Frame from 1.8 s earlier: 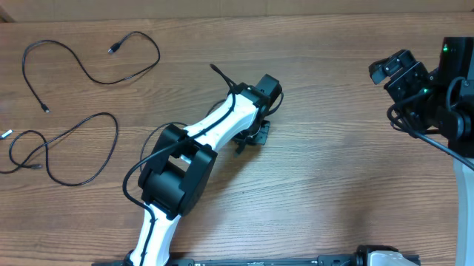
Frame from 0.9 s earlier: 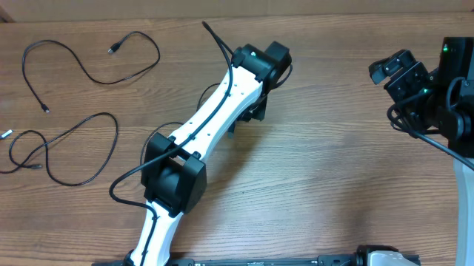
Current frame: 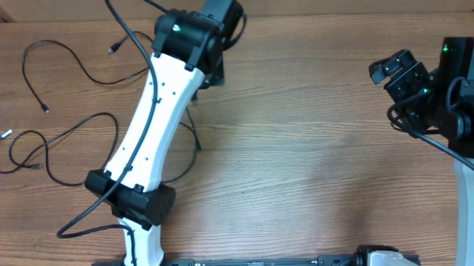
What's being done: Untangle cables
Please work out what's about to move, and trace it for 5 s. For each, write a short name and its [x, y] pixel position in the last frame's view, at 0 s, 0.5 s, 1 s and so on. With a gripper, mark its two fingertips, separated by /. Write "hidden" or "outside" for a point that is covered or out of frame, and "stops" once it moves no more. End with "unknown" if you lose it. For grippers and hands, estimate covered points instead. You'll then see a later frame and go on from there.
short black USB cable: [172, 143] [170, 146] [170, 149] stops
robot's left gripper: [190, 79]/[190, 79] [170, 108]/[170, 108] [177, 137]/[177, 137] [181, 158]/[181, 158] [181, 163]/[186, 163] [197, 154]/[208, 154] [195, 127]/[223, 127] [205, 129]/[218, 128] [207, 112]/[207, 112] [180, 124]/[181, 124] [169, 144]/[180, 146]

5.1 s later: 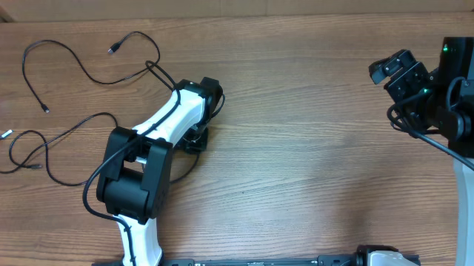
short black USB cable: [170, 153] [170, 153] [170, 153] [170, 153] [170, 153] [161, 137] [152, 120] [137, 115] [100, 154] [75, 182] [73, 196]
robot's left gripper: [172, 149]/[184, 152] [181, 151]/[215, 154] [175, 114]/[212, 112] [180, 139]/[211, 134] [184, 137]/[208, 129] [194, 137]/[195, 137] [183, 97]/[183, 97] [90, 91]/[90, 91] [19, 137]/[19, 136] outside outside

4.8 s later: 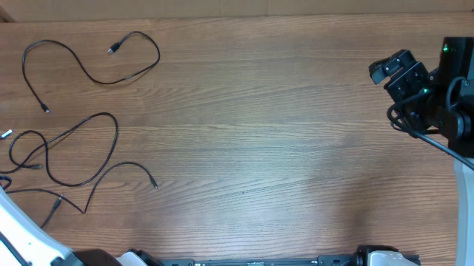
short black USB cable: [70, 190] [77, 204] [78, 207] [77, 207] [73, 201] [68, 194] [51, 190] [46, 191] [51, 190] [53, 187] [51, 185]
robot's left gripper: outside outside [14, 207]/[24, 169] [25, 237]/[33, 199] [54, 248]/[59, 212] [54, 215]/[54, 215] outside outside [41, 195]/[41, 195] [61, 183]/[61, 183] [42, 188]/[42, 188]

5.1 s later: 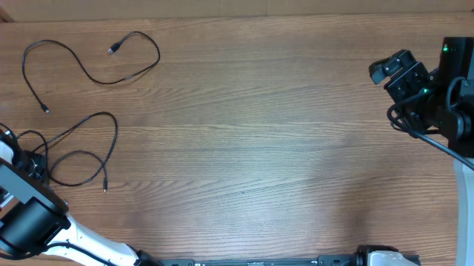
short black USB cable: [50, 185] [49, 183] [47, 174] [54, 166] [61, 158] [54, 171] [52, 176] stops
black cable with silver plug: [59, 150] [59, 150] [61, 143] [67, 133] [73, 123] stops
robot's left gripper: [40, 186]/[40, 186] [44, 180]/[44, 180] [52, 150]/[52, 150] [73, 125]/[73, 124] [37, 170]/[37, 170] [7, 204]/[11, 191] [40, 182]/[52, 147] [22, 159]/[38, 121] [86, 160]/[116, 136] [102, 169]/[123, 152] [110, 166]/[122, 156]

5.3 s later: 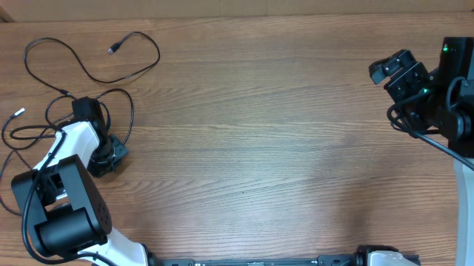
short black USB cable: [49, 177] [43, 185] [41, 190] stops
robot's left gripper: [111, 168]/[111, 167] [83, 177]/[83, 177] [74, 189]/[81, 182] [83, 192]/[107, 169] [132, 155]/[166, 138] [147, 197]/[186, 182] [149, 195]/[188, 180] [166, 148]/[204, 164] [164, 153]/[201, 175] [153, 153]/[192, 169] [146, 152]/[185, 162]

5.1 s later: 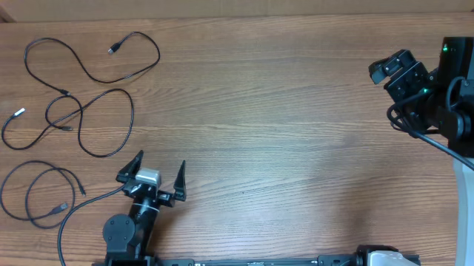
robot's left gripper: [143, 153]/[182, 161] [128, 156]/[168, 156] stops
robot's right gripper: [373, 68]/[399, 105] [373, 68]/[399, 105] [373, 68]/[399, 105] [373, 68]/[399, 105] [373, 68]/[399, 105] [371, 68]/[397, 105] [374, 69]/[400, 106] [414, 105]/[442, 145] [396, 133]/[437, 151] [358, 151]/[395, 155] [332, 154]/[369, 148]

